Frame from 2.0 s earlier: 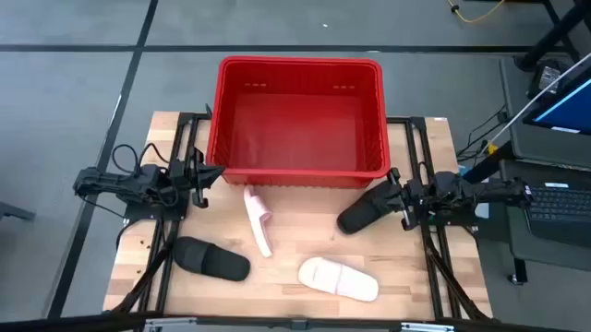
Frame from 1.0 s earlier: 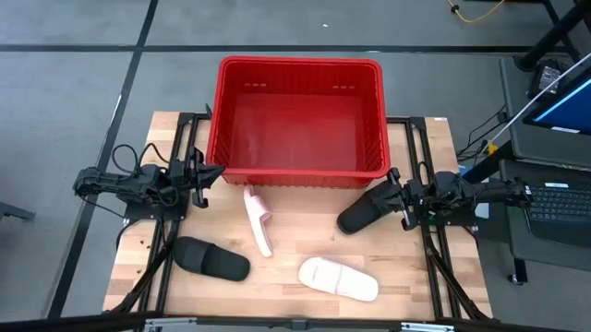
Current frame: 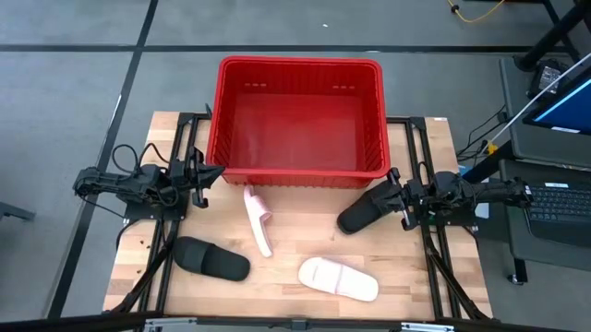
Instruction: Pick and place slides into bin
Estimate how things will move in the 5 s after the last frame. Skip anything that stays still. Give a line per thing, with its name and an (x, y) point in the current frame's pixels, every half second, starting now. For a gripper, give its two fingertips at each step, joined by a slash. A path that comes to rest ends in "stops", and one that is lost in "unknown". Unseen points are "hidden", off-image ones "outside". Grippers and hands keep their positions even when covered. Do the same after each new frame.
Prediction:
robot's left gripper: (226, 168)/(226, 169) (226, 168)/(226, 169) (225, 168)/(225, 169) (218, 165)/(218, 165) (225, 165)/(225, 165) (236, 168)/(236, 168) (243, 182)/(243, 182) (247, 200)/(247, 200) stops
robot's right gripper: (374, 202)/(373, 201) (374, 202)/(373, 201) (373, 198)/(373, 198) (373, 194)/(373, 193) (379, 197)/(378, 196) (382, 197)/(382, 196) (374, 219)/(374, 218) (360, 233)/(360, 232) (344, 241)/(344, 240) (334, 238)/(334, 237) (331, 230)/(331, 229)

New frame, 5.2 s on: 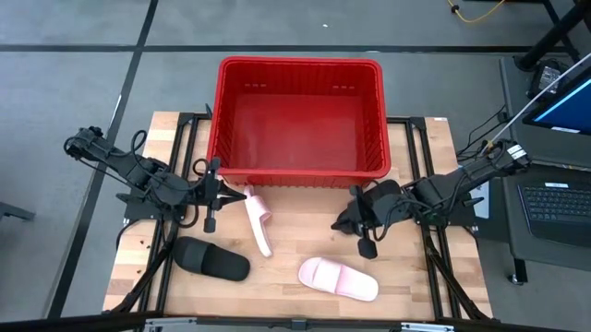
robot's left gripper: (247, 198)/(247, 198) (248, 185)/(248, 185) (241, 201)/(241, 201) (228, 211)/(228, 211) (227, 211)/(227, 211) (227, 211)/(227, 211) (227, 210)/(226, 212) (236, 205)/(233, 215) (242, 209)/(238, 221) stops
robot's right gripper: (332, 229)/(332, 228) (340, 210)/(340, 209) (316, 205)/(316, 205) (328, 219)/(328, 219) (341, 226)/(342, 224) (344, 230)/(352, 221) (343, 231)/(354, 219) (343, 231)/(354, 219) (345, 236)/(357, 225) stops

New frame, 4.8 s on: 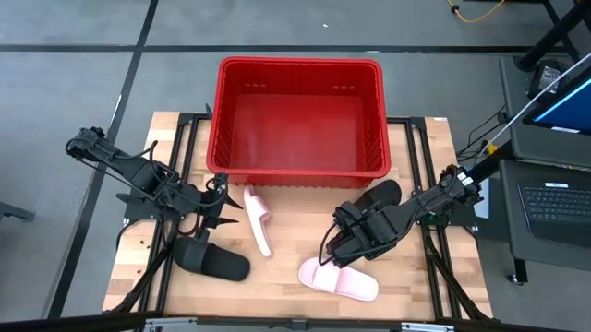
robot's right gripper: (345, 235)/(357, 225) (352, 236)/(364, 225) (352, 240)/(364, 229) (358, 234)/(370, 226) (366, 221)/(378, 215) (371, 211)/(383, 206) (372, 209)/(383, 205) (377, 207)/(385, 203) (382, 203)/(390, 201) stops

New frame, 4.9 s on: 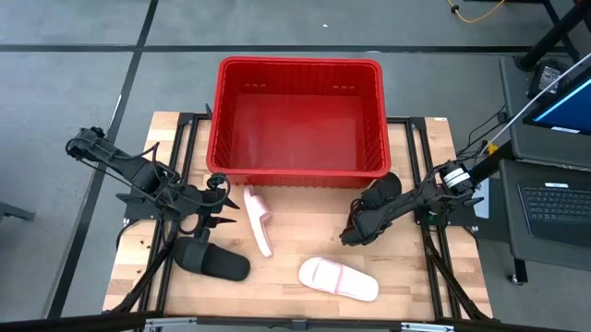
black slide sandal: (375, 200) (369, 206) (353, 219) (336, 233) (329, 208) (325, 174) (320, 139) (331, 127) (341, 114) (344, 110) (342, 116)
robot's left gripper: (239, 210)/(236, 221) (239, 210)/(236, 221) (239, 210)/(236, 221) (239, 210)/(236, 221) (246, 201)/(243, 213) (248, 194)/(247, 199) (243, 160)/(243, 160) (244, 141)/(244, 141) (249, 132)/(249, 132) (246, 125)/(246, 126) (243, 121)/(243, 121)
robot's right gripper: (384, 202)/(389, 200) (382, 204)/(383, 203) (373, 218)/(374, 218) (354, 227)/(355, 226) (329, 212)/(330, 211) (324, 168)/(324, 167) (336, 125)/(337, 124) (356, 102)/(356, 102) (356, 95)/(357, 94) (354, 94)/(354, 93) (351, 105)/(352, 104)

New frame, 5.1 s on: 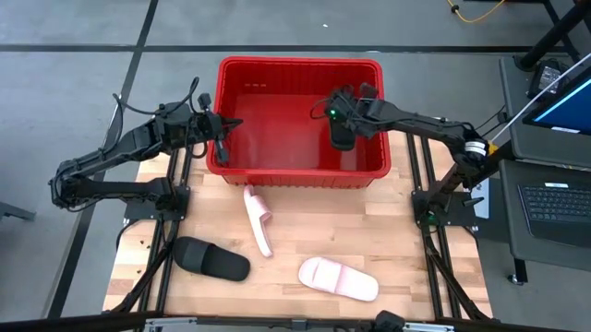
black slide sandal: (342, 118) (345, 123) (348, 122) (349, 119) (349, 121) (349, 124) stops

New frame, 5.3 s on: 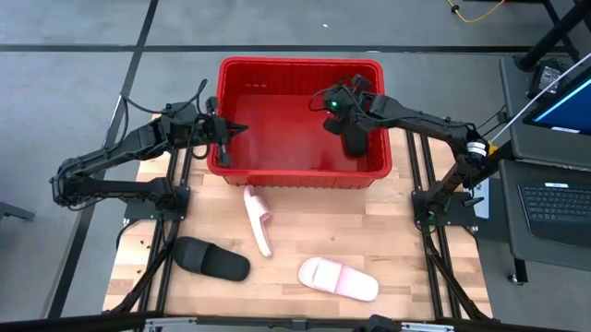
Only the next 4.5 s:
robot's left gripper: (248, 127)/(248, 127) (247, 135)/(247, 136) (241, 143)/(241, 143) (246, 161)/(246, 161) (260, 198)/(260, 198) (240, 213)/(240, 213) (216, 230)/(216, 230) (195, 239)/(195, 239) (193, 240)/(193, 240) (195, 245)/(198, 249)
robot's right gripper: (339, 98)/(340, 97) (325, 97)/(325, 97) (312, 128)/(312, 128) (308, 174)/(308, 174) (318, 213)/(318, 213) stops

